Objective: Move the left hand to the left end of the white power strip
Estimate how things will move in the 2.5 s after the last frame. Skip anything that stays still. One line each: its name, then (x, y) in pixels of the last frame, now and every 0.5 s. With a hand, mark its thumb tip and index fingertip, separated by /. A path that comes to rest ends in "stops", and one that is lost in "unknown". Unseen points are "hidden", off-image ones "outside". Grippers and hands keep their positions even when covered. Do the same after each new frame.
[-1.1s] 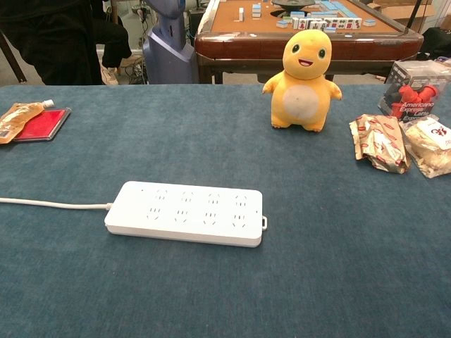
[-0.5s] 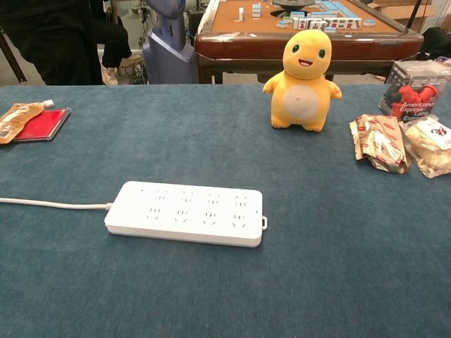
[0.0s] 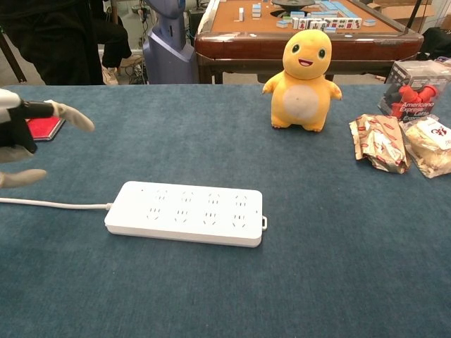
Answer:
left robot hand: (46, 173)/(92, 128) (99, 201)/(146, 167) (99, 214)/(144, 190) (97, 214)/(140, 200) (97, 215)/(140, 201) (91, 213)/(135, 197)

